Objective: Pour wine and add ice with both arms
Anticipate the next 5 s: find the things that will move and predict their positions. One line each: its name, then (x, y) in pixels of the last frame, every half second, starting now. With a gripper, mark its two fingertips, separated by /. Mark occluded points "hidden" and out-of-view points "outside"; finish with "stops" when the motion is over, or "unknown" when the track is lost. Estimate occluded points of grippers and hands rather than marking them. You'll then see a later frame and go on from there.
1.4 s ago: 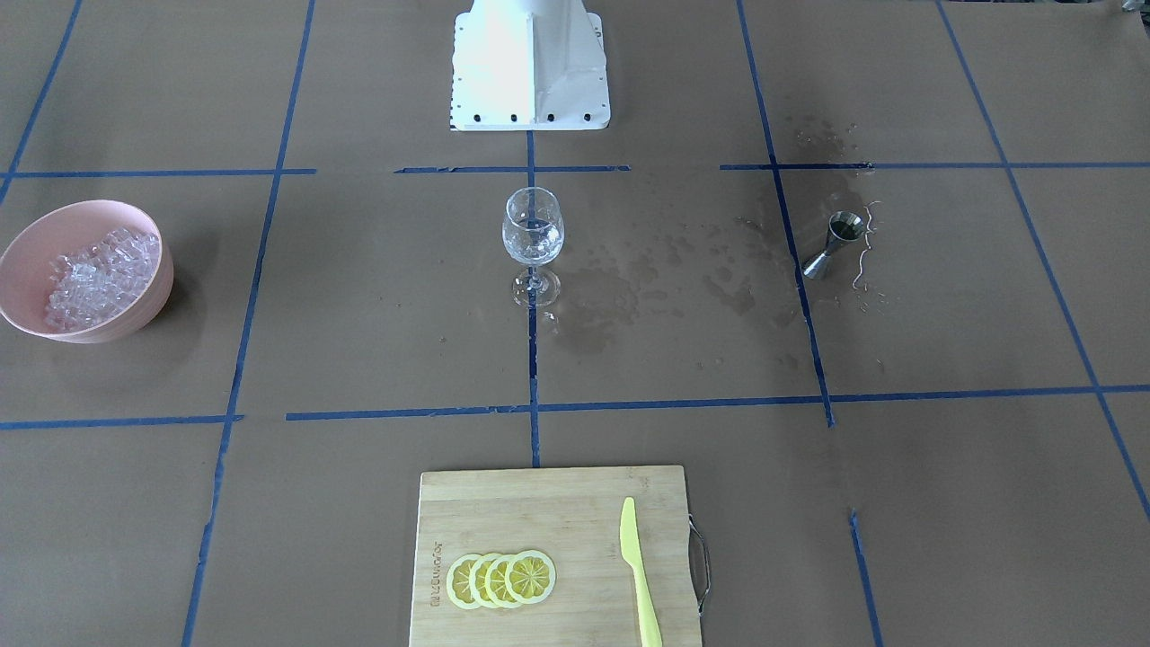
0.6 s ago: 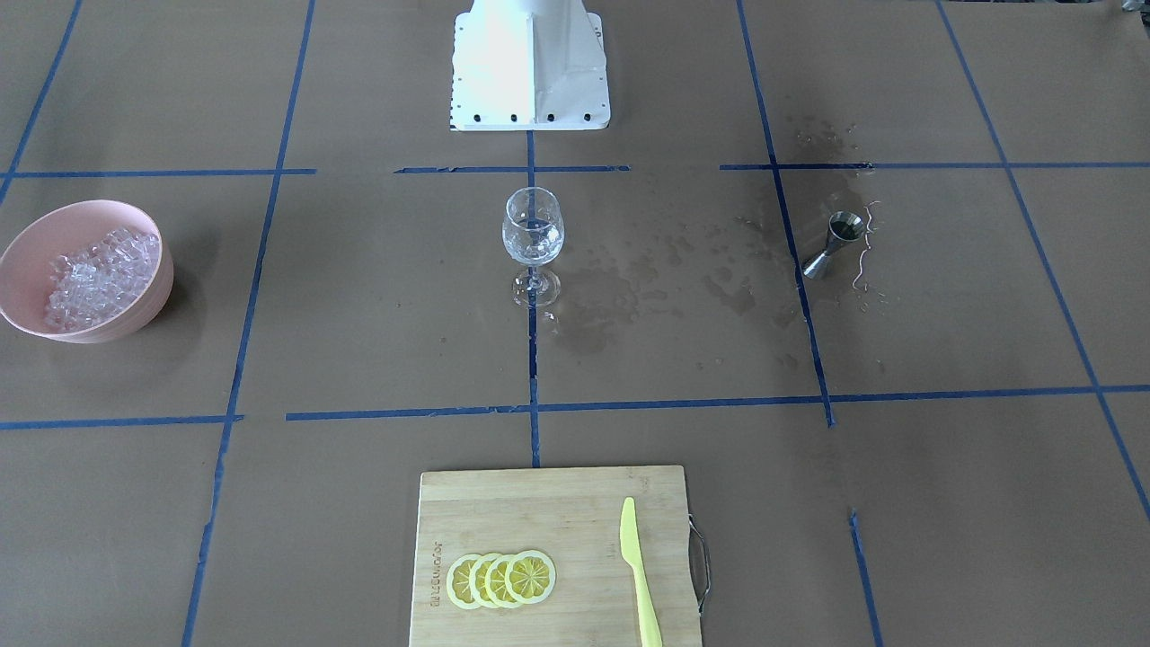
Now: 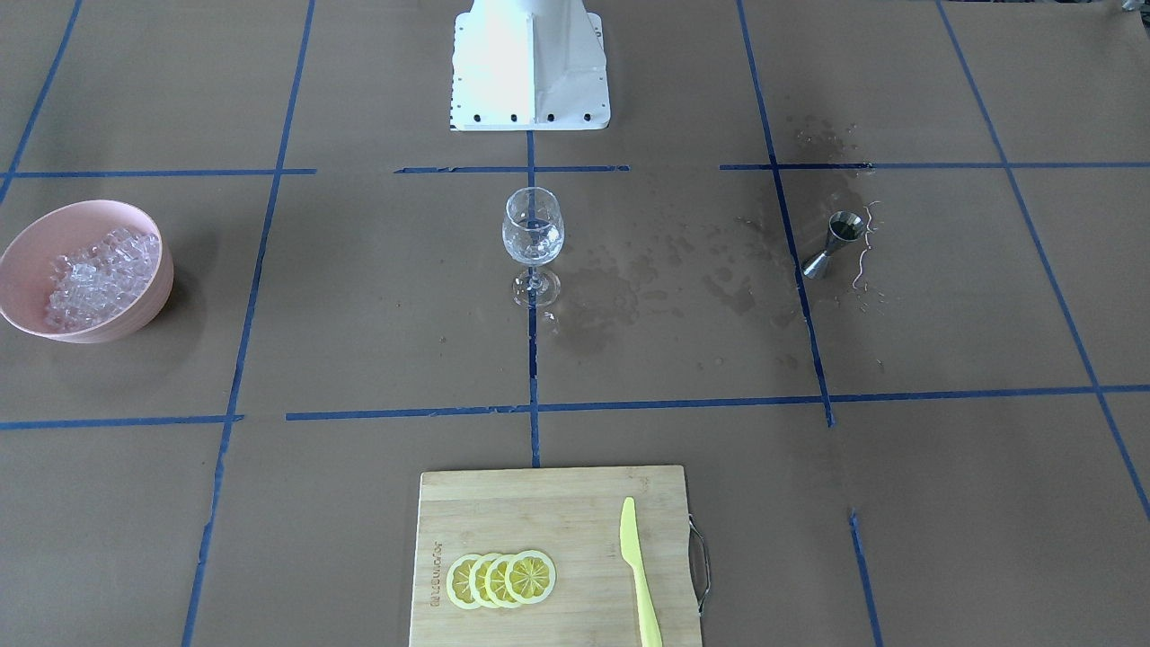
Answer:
robot's left gripper: outside outside outside outside outside/(1092, 181) (1076, 238)/(997, 202) (985, 259)/(911, 234) (932, 250)/(862, 233) (896, 239)/(831, 225) (883, 238)/(820, 225) (867, 248)/(806, 238)

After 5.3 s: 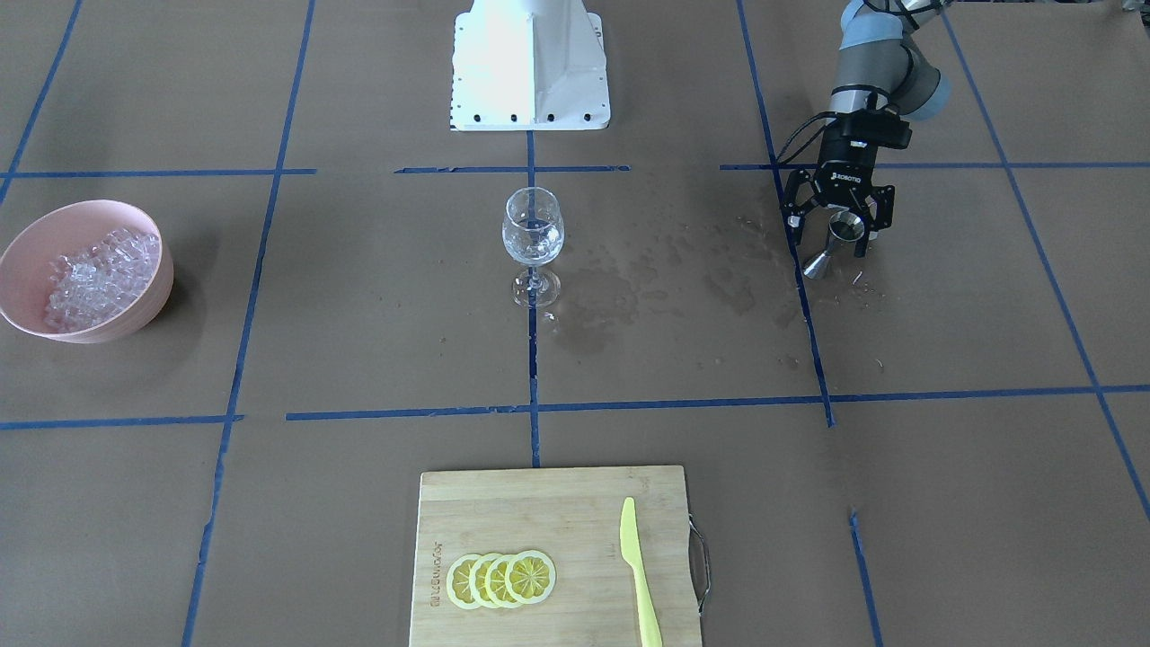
robot's left gripper: (858, 255)/(799, 245) (855, 258)/(799, 248) (843, 263)/(811, 258) (844, 264)/(813, 259) (846, 265)/(816, 260) stops

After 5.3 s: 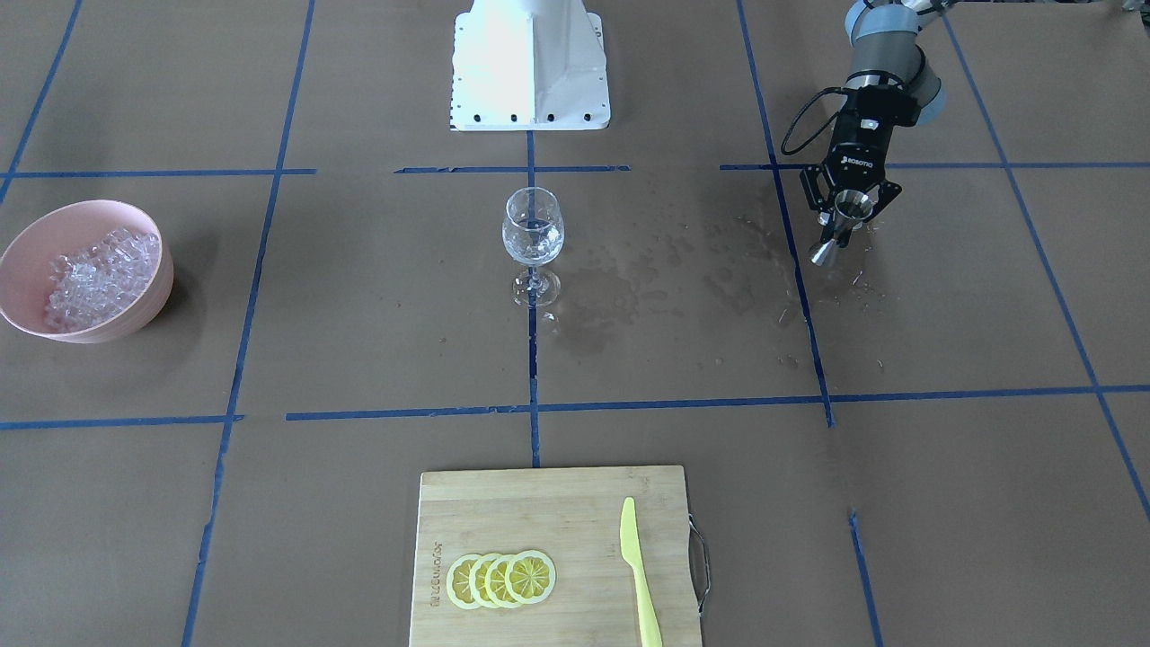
steel jigger: (843, 225) (792, 189) (743, 168) (697, 182) (655, 185) (614, 179) (585, 174) stops
robot's left gripper: (840, 246)/(826, 242) (801, 207)/(786, 202) (741, 189)/(730, 180) (698, 212)/(689, 200) (650, 226)/(641, 214) (601, 210)/(592, 198) (590, 200)/(583, 189) stops

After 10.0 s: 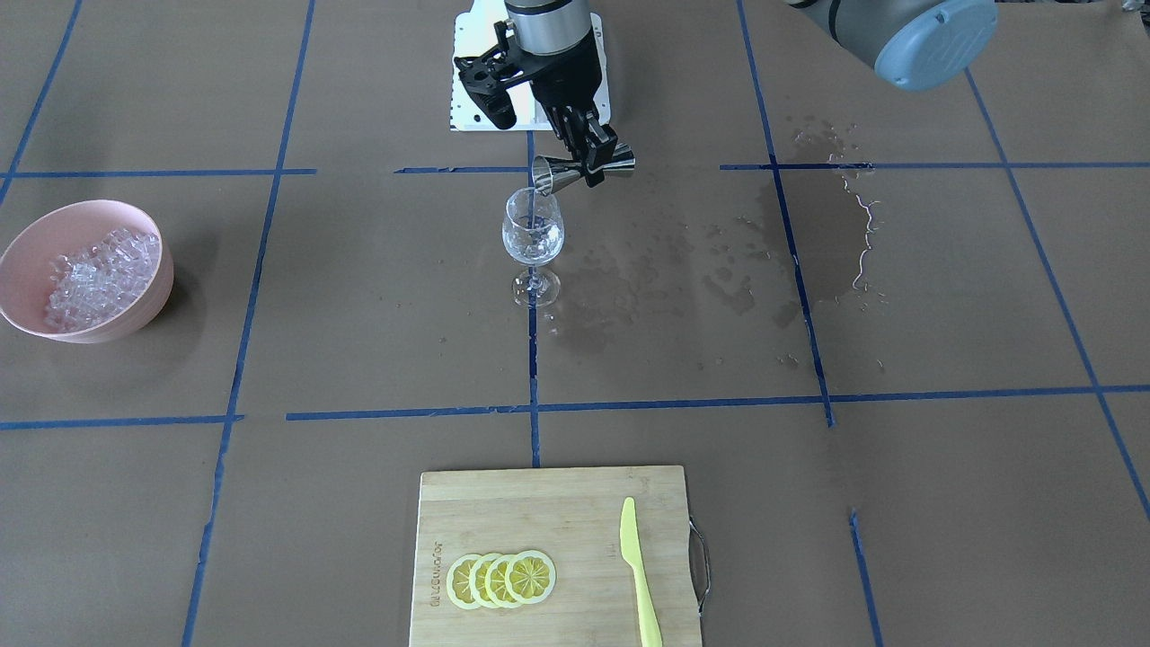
steel jigger: (580, 169) (579, 169) (578, 172) (577, 176) (577, 173) (588, 151) (613, 106) (663, 96) (724, 99) (782, 125) (837, 183)
robot's left gripper: (598, 186)/(590, 178) (599, 183)/(591, 175) (597, 193)/(589, 185) (597, 193)/(589, 185) (596, 192)/(588, 184) (592, 173)/(584, 165) (621, 129)/(611, 121) (683, 117)/(670, 109) (727, 121)/(712, 113) (804, 174)/(788, 167) (869, 230)/(852, 225)

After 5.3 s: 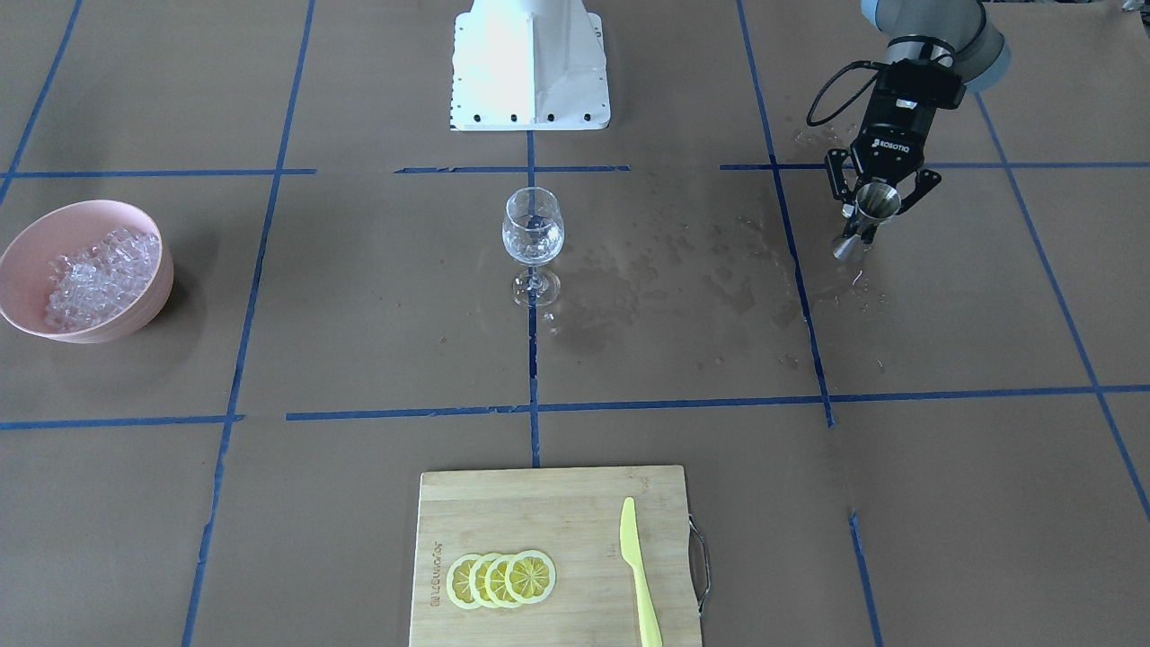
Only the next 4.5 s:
steel jigger: (868, 216) (861, 221) (854, 226) (839, 231) stops
robot's left gripper: (865, 243)/(849, 239) (855, 251)/(841, 248) (851, 247)/(837, 245) (833, 252)/(820, 250) (829, 253)/(815, 252) (828, 254)/(814, 252) (848, 249)/(797, 242) (863, 241)/(804, 232) (872, 235)/(812, 225) (878, 222)/(816, 208)

